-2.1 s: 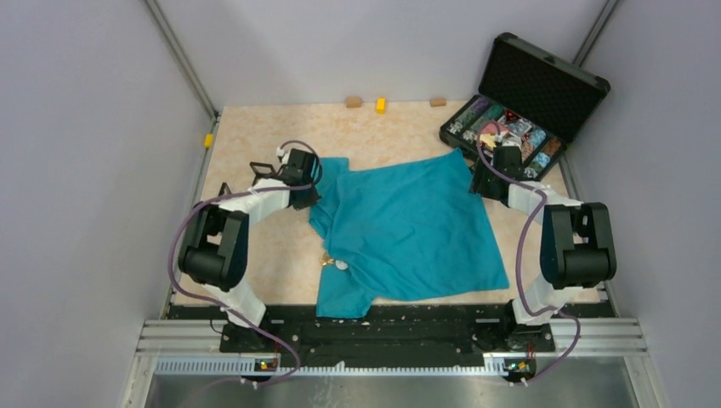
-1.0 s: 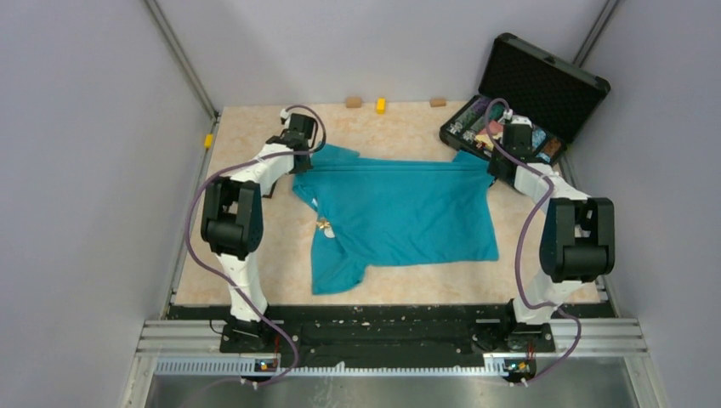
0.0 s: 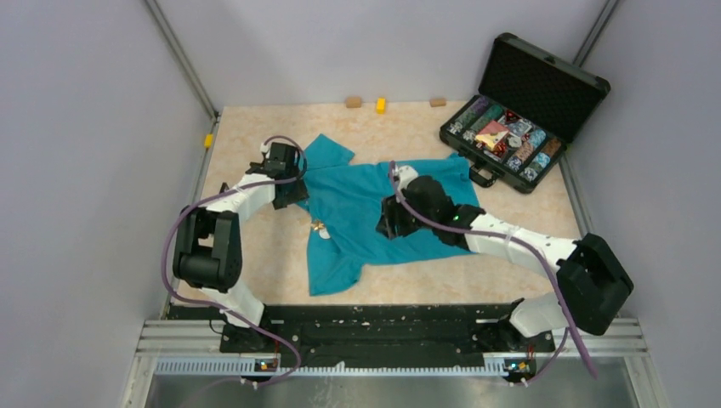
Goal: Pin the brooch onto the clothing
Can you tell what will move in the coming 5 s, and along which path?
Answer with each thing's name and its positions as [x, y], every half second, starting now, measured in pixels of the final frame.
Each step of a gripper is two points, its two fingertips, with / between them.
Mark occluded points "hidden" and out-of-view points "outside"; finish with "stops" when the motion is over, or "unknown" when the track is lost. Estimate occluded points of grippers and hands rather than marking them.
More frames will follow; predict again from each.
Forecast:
teal T-shirt: [382, 213] [382, 213] [380, 212] [377, 212] [377, 214] [377, 214] [377, 214] [375, 216] [369, 220] [365, 222] [364, 223]
small gold brooch: [318, 227] [318, 227] [315, 227] [312, 228] [312, 231] [312, 231] [312, 231] [309, 233] [303, 236] stops
robot's left gripper: [287, 204]/[302, 198] [286, 201]/[299, 194] [289, 190]/[292, 188] [290, 186]/[290, 186] [291, 188]/[291, 188] [295, 188]/[295, 188] [295, 189]/[295, 189] [290, 184]/[290, 184] [283, 187]/[283, 187] [283, 187]/[288, 186] [278, 189]/[292, 184]
robot's right gripper: [377, 227]/[390, 221] [352, 260]/[364, 255] [353, 275]/[356, 273] [371, 282]/[371, 282] [373, 281]/[382, 276] [322, 292]/[329, 281] [320, 296]/[324, 286] [328, 295]/[328, 295] [318, 311]/[318, 311] [321, 317]/[325, 306] [373, 230]/[385, 223]

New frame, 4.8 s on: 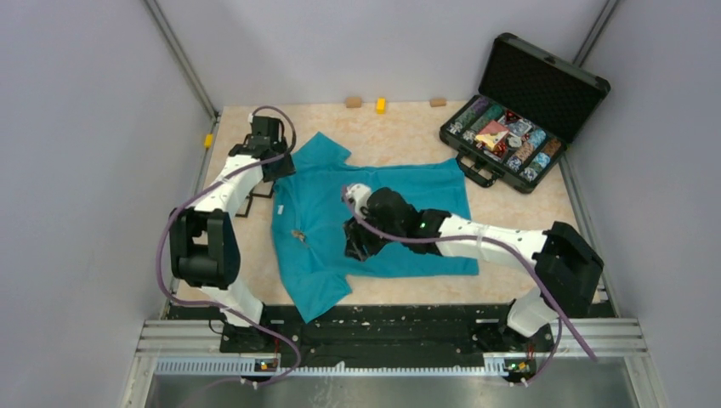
robot's left gripper: [278, 177]/[291, 173] [274, 214]/[289, 207] [262, 247]/[275, 239] [275, 246]/[282, 241] [271, 245]/[271, 245] [266, 251]/[276, 241] [283, 214]/[301, 206] [311, 177]/[327, 170] [306, 183]/[321, 176] [310, 166]/[330, 157] [242, 140]/[276, 132]
robot's right gripper: [346, 253]/[355, 243] [391, 215]/[404, 209] [372, 181]/[384, 174] [372, 182]/[379, 177] [381, 178]/[381, 178] [376, 179]/[385, 174] [406, 197]/[421, 192] [435, 245]/[451, 244] [442, 258]/[459, 261] [441, 226]/[464, 228] [475, 168]/[505, 171]

